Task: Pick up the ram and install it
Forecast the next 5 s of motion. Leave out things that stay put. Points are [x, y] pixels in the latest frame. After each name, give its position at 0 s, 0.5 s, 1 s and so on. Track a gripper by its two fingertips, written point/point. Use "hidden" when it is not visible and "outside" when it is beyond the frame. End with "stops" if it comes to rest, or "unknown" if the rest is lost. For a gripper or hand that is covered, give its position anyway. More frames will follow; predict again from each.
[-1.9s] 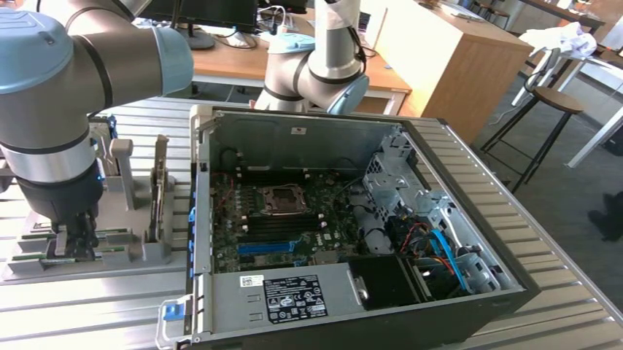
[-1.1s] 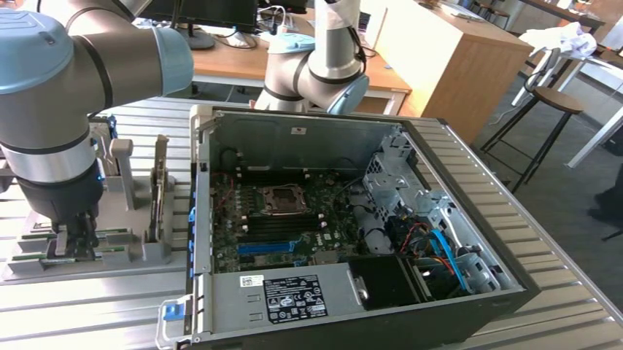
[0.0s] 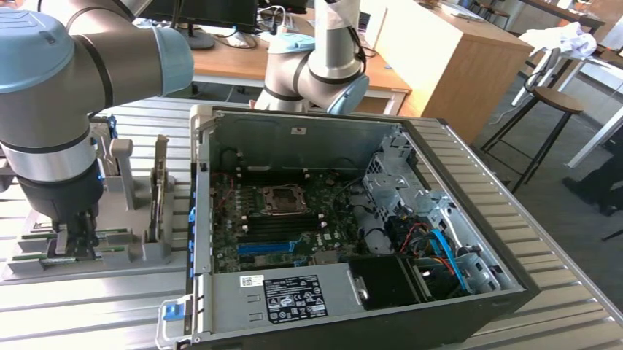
green RAM stick: [68, 258] [68, 258] [68, 258] [68, 258] [68, 258] [68, 256] [67, 253] [66, 251] [65, 247] [64, 243] [62, 238]
gripper: [90, 247]/[87, 258] [90, 247]/[87, 257] [89, 251]/[88, 253] [88, 251]/[88, 253] [88, 252]/[88, 252] [88, 251]/[88, 252] [87, 249]/[87, 250] [86, 247]/[86, 247] [85, 243]/[85, 244] [84, 239]/[84, 240] [83, 234]/[82, 235]

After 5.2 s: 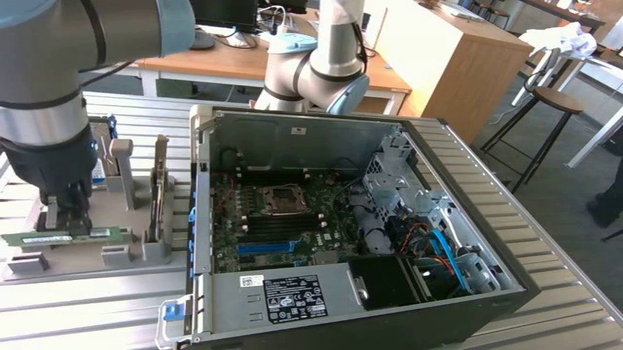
green RAM stick: [61, 236] [59, 230] [57, 223] [55, 216] [53, 209] [50, 202] [48, 194] [46, 185] [43, 178] [41, 170] [38, 164]
gripper: [82, 232]/[81, 232] [80, 225]/[79, 226] [78, 219]/[77, 220] [75, 212]/[75, 213] [73, 205]/[73, 206] [70, 198]/[70, 199] [67, 190]/[67, 191] [64, 182]/[64, 182] [61, 173]/[60, 174] [58, 165]/[57, 166] [55, 158]/[55, 159]

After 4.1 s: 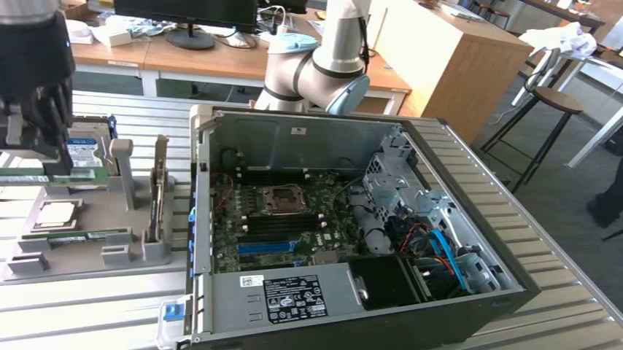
green RAM stick: [43, 176] [40, 169] [38, 162] [35, 155] [33, 151] [31, 148] [32, 148] [35, 148] [40, 148] [48, 148] [56, 149]
gripper: [60, 171]/[60, 172] [57, 163]/[57, 164] [55, 156]/[54, 157] [52, 150]/[51, 151] [50, 144]/[49, 144] [49, 142]/[48, 143] [49, 142]/[49, 142] [55, 142]/[54, 143] [62, 142]/[62, 143] [70, 142]/[69, 143] [78, 143]/[77, 143]

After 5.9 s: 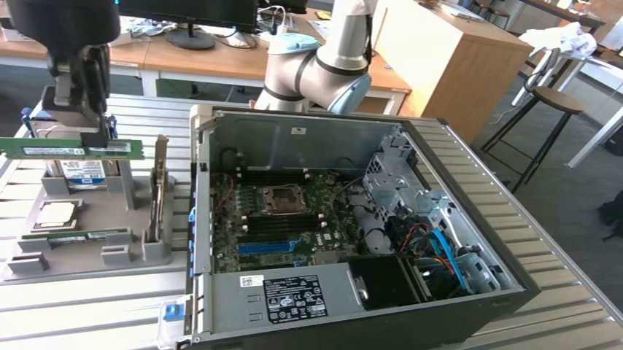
green RAM stick: [71, 149] [81, 149] [91, 149] [101, 150] [110, 150] [121, 150] [133, 150] [144, 151] [156, 151] [168, 152] [180, 152]
gripper: [95, 143]/[95, 144] [106, 143]/[106, 144] [117, 144]/[116, 145] [124, 144]/[124, 145] [133, 144]/[132, 145] [144, 145]/[144, 145] [155, 145]/[155, 146] [166, 145]/[166, 146] [176, 146]/[176, 147] [189, 146]/[189, 147] [201, 147]/[201, 147]

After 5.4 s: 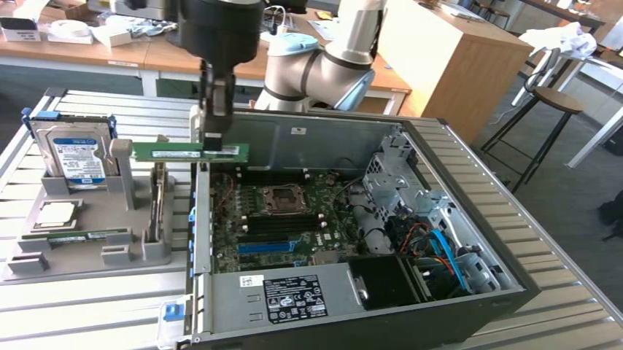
green RAM stick: [190, 153] [203, 153] [214, 153] [227, 154] [242, 154] [254, 155] [265, 155] [275, 155] [285, 155] [297, 156] [305, 157]
gripper: [211, 147]/[211, 148] [222, 147]/[222, 148] [233, 148]/[233, 148] [245, 148]/[245, 149] [260, 149]/[260, 149] [272, 149]/[272, 150] [283, 149]/[283, 150] [294, 150]/[294, 150] [304, 150]/[304, 151] [313, 150]/[314, 151] [323, 151]/[323, 151]

